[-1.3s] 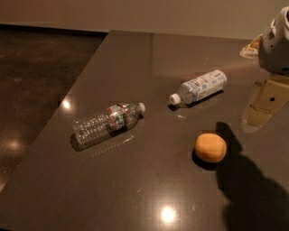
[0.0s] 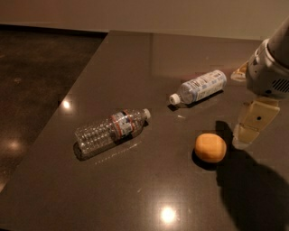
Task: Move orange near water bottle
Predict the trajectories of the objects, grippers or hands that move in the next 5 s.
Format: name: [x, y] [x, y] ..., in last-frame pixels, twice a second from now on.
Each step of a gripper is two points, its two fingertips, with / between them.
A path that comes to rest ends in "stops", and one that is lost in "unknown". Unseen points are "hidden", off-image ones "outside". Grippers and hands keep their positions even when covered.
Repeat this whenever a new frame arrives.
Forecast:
orange: [210, 148] [210, 148] [210, 148] [210, 148] [210, 148] [207, 142] [203, 137] [182, 120] [171, 117] [167, 120] [161, 126]
robot gripper: [239, 146]/[233, 77] [231, 160]/[220, 90] [219, 174]/[207, 102] [214, 183]/[202, 113] [211, 185]/[202, 124] [206, 170]/[200, 123] [201, 155]/[198, 122] [179, 136]/[180, 106] [166, 131]/[172, 103] [159, 134]/[171, 108] [151, 139]/[166, 114]

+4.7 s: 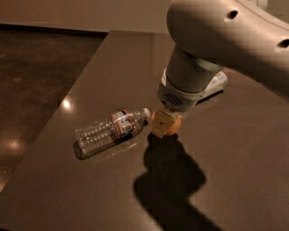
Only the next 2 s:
orange: [166, 122] [159, 128] [151, 133] [145, 135] [144, 135]
clear water bottle with red-edged label: [112, 129] [111, 129] [111, 129] [111, 128] [107, 123]
robot gripper: [157, 135]/[171, 110] [148, 141]/[163, 115] [140, 145]/[156, 120] [132, 151]/[152, 119] [126, 163]/[156, 111]

